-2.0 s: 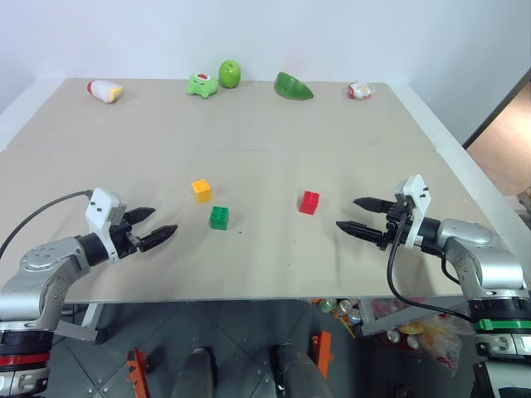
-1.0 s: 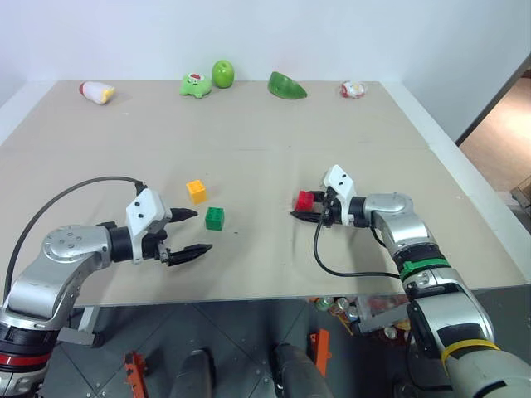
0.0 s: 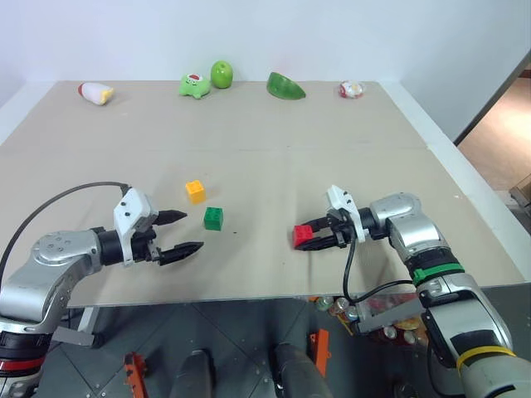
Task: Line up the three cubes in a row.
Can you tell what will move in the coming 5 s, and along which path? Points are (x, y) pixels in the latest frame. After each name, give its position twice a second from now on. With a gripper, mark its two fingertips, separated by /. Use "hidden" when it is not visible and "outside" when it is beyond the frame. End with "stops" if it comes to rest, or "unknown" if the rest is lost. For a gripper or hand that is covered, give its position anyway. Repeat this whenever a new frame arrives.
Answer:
green cube: (213, 218) (215, 217) (221, 217) (229, 219) (234, 221) stops
left gripper: (187, 215)/(204, 243) (188, 211)/(206, 239) (192, 209)/(211, 233) (200, 210)/(222, 230) (207, 207)/(231, 224) (207, 202)/(231, 219) (207, 197)/(231, 213) (200, 198)/(225, 215) (198, 203)/(222, 220) (197, 186)/(221, 201) (206, 197)/(229, 214)
right gripper: (296, 227)/(294, 248) (305, 218)/(305, 244) (317, 199)/(318, 234) (314, 184)/(313, 222) (312, 175)/(309, 214) stops

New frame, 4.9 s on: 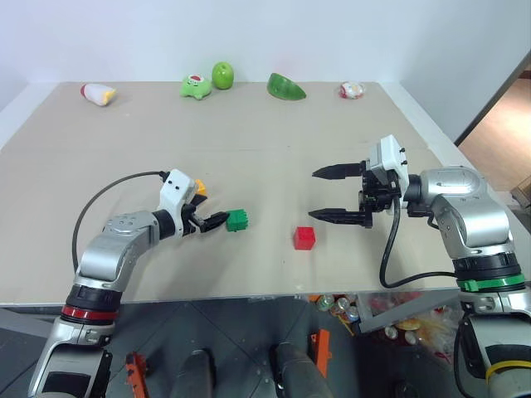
green cube: (236, 220) (234, 219) (223, 219) (224, 219) (225, 218) (225, 218) (226, 218) (246, 227) (266, 238) (270, 238) (264, 238)
left gripper: (207, 197)/(230, 214) (202, 196)/(225, 214) (190, 209)/(213, 225) (184, 217)/(204, 236) (199, 207)/(216, 233) (209, 207)/(224, 230) (218, 206)/(232, 227) (246, 219)/(255, 236) (268, 231)/(273, 248) (270, 230)/(275, 248) (216, 226)/(222, 250)
right gripper: (312, 174)/(308, 213) (313, 173)/(308, 211) (314, 172)/(309, 210) (316, 169)/(311, 207) (317, 167)/(312, 206) (311, 175)/(308, 215) (305, 182)/(304, 224) (322, 186)/(318, 224) (338, 193)/(332, 227) (334, 201)/(330, 237) (327, 192)/(324, 229)

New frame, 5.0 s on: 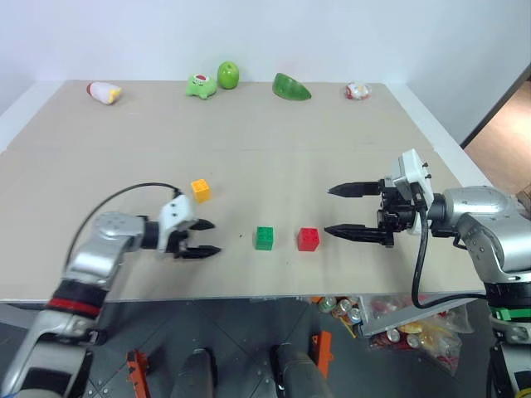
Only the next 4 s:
yellow cube: (200, 191) (201, 189) (202, 188) (203, 187) (210, 210) (217, 233) (222, 240) stops
left gripper: (216, 226)/(222, 250) (206, 212)/(216, 231) (197, 197)/(211, 212) (196, 185)/(212, 195) (204, 208)/(215, 220) (213, 231)/(218, 245) (218, 237)/(222, 252) (219, 236)/(223, 255) (218, 234)/(222, 259)
right gripper: (327, 192)/(324, 229) (312, 185)/(307, 223) (298, 179)/(291, 217) (287, 173)/(279, 211) (294, 178)/(287, 216) (301, 182)/(296, 221) (310, 198)/(308, 237) (314, 205)/(314, 243) (316, 204)/(314, 242)

